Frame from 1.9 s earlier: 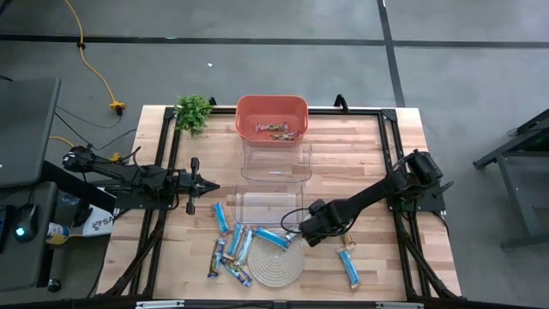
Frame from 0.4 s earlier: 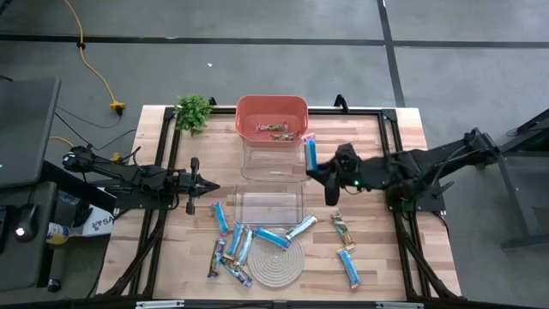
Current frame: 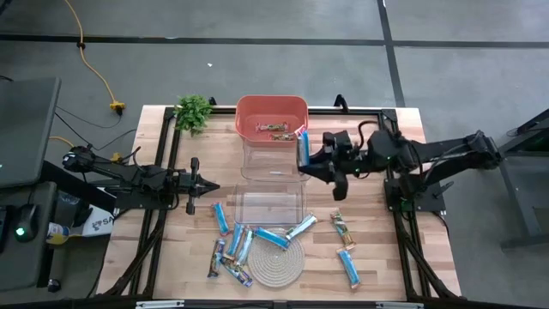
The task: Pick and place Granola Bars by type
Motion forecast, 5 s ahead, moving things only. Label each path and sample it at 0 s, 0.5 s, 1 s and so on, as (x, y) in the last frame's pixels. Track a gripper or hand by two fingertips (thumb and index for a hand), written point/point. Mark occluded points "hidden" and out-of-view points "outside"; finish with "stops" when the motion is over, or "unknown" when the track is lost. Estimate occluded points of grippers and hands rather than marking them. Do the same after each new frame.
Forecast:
blue granola bar: (303, 149) (301, 139) (288, 89) (253, 78) (268, 91) (277, 105) (278, 112) (278, 117) (280, 131) stops
human hand: outside outside outside outside outside (321, 293)/(315, 282) (319, 294)/(314, 283) (317, 298)/(312, 287) (313, 303)/(309, 289) (311, 306)/(305, 295) outside
robot's right gripper: (298, 169)/(297, 165) (295, 158)/(294, 154) (277, 106)/(278, 103) (254, 95)/(256, 93) (273, 105)/(275, 102) (288, 114)/(289, 111) (291, 118)/(290, 115) (288, 123)/(288, 118) (287, 122)/(286, 113) (270, 106)/(274, 96) (285, 115)/(289, 106)

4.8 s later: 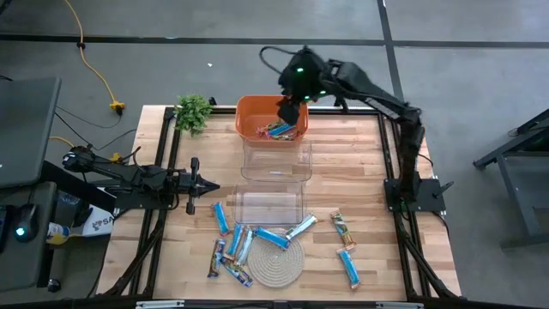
robot's right gripper: (278, 106)/(282, 96) (303, 145)/(306, 137) (326, 205)/(331, 196) (350, 216)/(358, 210) (350, 225)/(359, 220) (341, 232)/(352, 225) (337, 235)/(348, 228) (337, 234)/(348, 227) (339, 234)/(347, 229) (341, 233)/(345, 231) (338, 232)/(340, 230)

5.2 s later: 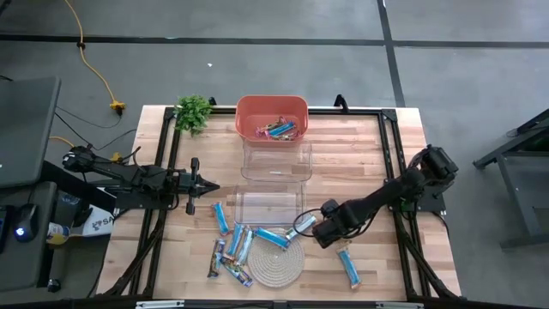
brown granola bar: (338, 231) (331, 205) (323, 172) (306, 154) (288, 137) (274, 125) (276, 133) (279, 142) (283, 159) (287, 167) (287, 168)
robot's right gripper: (336, 229)/(338, 227) (327, 206)/(329, 205) (318, 173)/(320, 171) (309, 143)/(311, 140) (287, 113)/(288, 111) (264, 128)/(265, 126) (275, 150)/(276, 148) (283, 148)/(283, 146) (285, 168)/(285, 166) (290, 169)/(290, 167) (289, 171)/(289, 165)

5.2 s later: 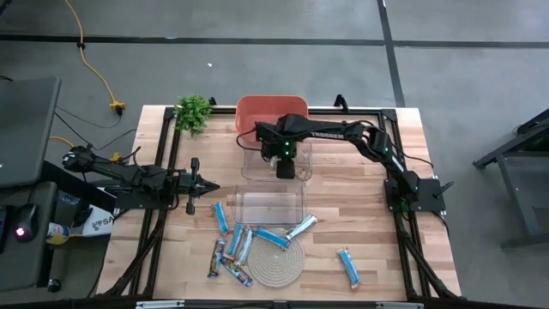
robot's right gripper: (285, 168)/(285, 161) (265, 138)/(269, 130) (289, 155)/(296, 149) (326, 193)/(333, 188) (329, 220)/(331, 211) (330, 225)/(327, 216) (320, 222)/(317, 214) (315, 229)/(310, 217) (309, 231)/(303, 219) stops

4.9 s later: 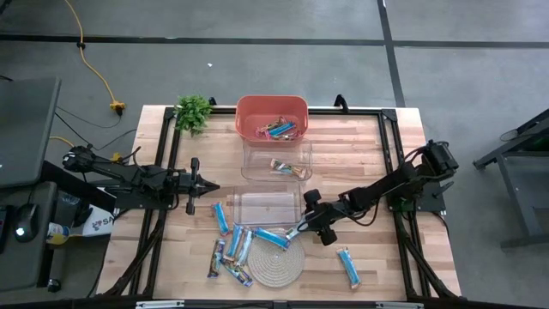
white and blue granola bar: (301, 227) (302, 227) (302, 227) (303, 234) (304, 241) (298, 224) (291, 163) (269, 120) (268, 136) (280, 150) (287, 157)
robot's right gripper: (305, 229)/(300, 218) (308, 231)/(304, 222) (308, 231)/(307, 226) (319, 250)/(317, 245) (308, 253)/(305, 249) (300, 231)/(295, 226) (290, 175)/(288, 167) (273, 123)/(274, 117) (270, 145)/(271, 141) (289, 158)/(290, 154) (294, 160)/(295, 156)

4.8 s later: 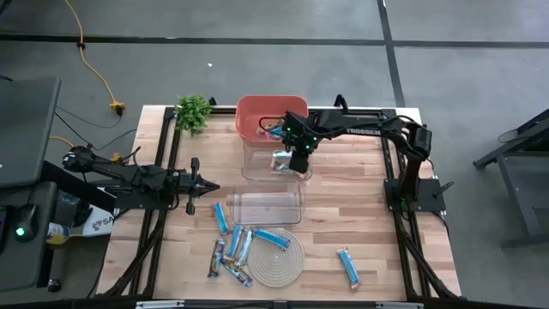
robot's right gripper: (294, 159)/(296, 155) (292, 165)/(294, 161) (288, 167)/(290, 161) (279, 161)/(282, 153) (273, 151)/(274, 143) (298, 196)/(292, 190) (333, 257)/(329, 250) (358, 278)/(359, 268) (350, 284)/(358, 277) (345, 272)/(354, 267) (347, 268)/(356, 263)

